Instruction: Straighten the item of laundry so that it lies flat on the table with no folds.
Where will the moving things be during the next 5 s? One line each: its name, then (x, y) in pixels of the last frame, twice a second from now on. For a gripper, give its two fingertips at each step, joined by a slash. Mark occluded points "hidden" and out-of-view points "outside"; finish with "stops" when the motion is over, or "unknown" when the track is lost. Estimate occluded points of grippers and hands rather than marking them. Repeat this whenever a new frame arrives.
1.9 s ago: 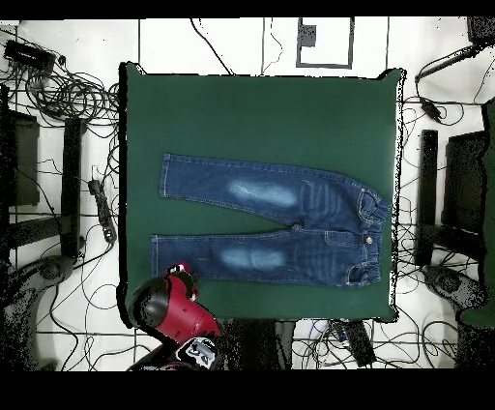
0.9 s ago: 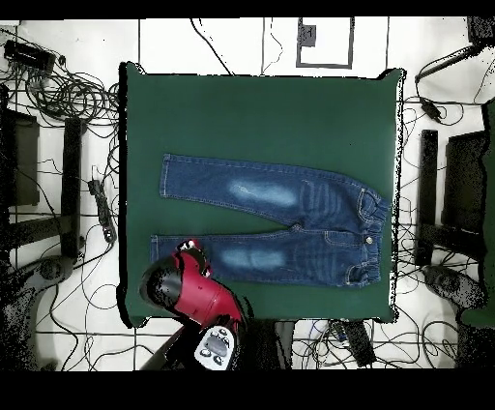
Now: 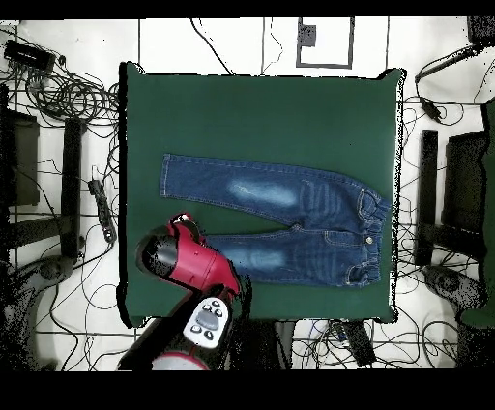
gripper: (204, 227)/(204, 227) (213, 228)/(213, 228) (218, 237)/(218, 237) (207, 240)/(207, 240) (207, 241)/(207, 241) (212, 247)/(212, 247) (212, 248)/(212, 248) (211, 248)/(211, 248) (206, 249)/(206, 249) (197, 254)/(197, 254) (183, 259)/(183, 259)

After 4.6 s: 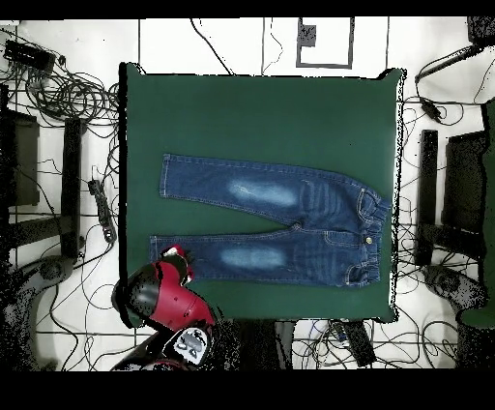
gripper: (195, 255)/(195, 255) (181, 260)/(181, 260) (200, 255)/(200, 255) (244, 253)/(244, 253) (253, 249)/(253, 249) (275, 232)/(275, 232) (308, 217)/(308, 217) (313, 211)/(313, 211) (312, 210)/(312, 210) (326, 208)/(326, 208) (326, 207)/(326, 207)

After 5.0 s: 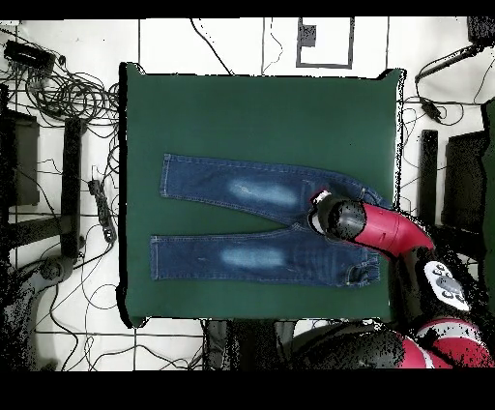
gripper: (326, 207)/(326, 207) (328, 204)/(328, 204) (346, 196)/(346, 196) (353, 198)/(353, 198) (348, 208)/(348, 208) (346, 208)/(346, 208) (346, 208)/(346, 208) (346, 207)/(346, 207) (346, 207)/(346, 207) (347, 205)/(347, 205) (359, 198)/(359, 198)

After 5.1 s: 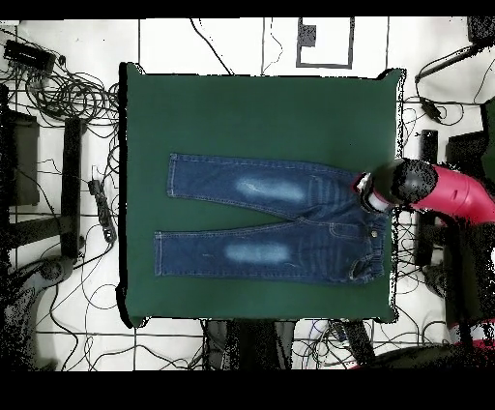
gripper: (363, 197)/(363, 197) (375, 192)/(375, 192) (376, 187)/(376, 187) (379, 182)/(379, 182) (384, 178)/(384, 178) (382, 180)/(382, 180) (380, 179)/(380, 179) (371, 182)/(371, 182) (372, 179)/(372, 179) (378, 169)/(378, 169) (393, 143)/(393, 143)

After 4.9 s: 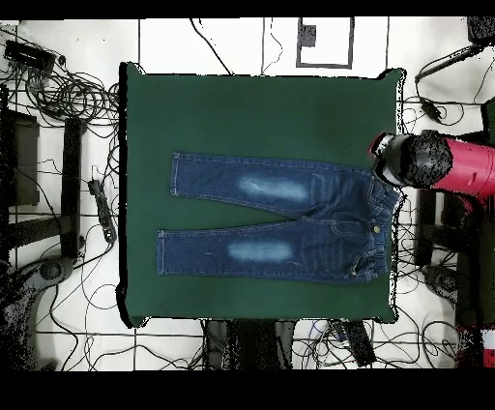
gripper: (391, 151)/(391, 151) (394, 138)/(394, 138) (389, 148)/(389, 148) (377, 174)/(377, 174) (379, 195)/(379, 195) (392, 214)/(392, 214) (385, 229)/(385, 229) (373, 241)/(373, 241) (367, 253)/(367, 253) stops

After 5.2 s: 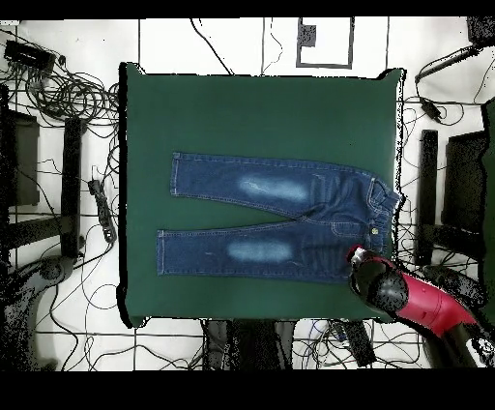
blue jeans: (283, 219) (283, 220) (285, 226) (286, 229) stops
gripper: (364, 253)/(364, 253) (365, 257)/(365, 257) (373, 286)/(373, 286) (372, 292)/(372, 292) (372, 289)/(372, 289) (370, 285)/(370, 285) (363, 274)/(363, 274) (362, 256)/(362, 256) (364, 240)/(364, 240) (356, 220)/(356, 220) (342, 214)/(342, 214)

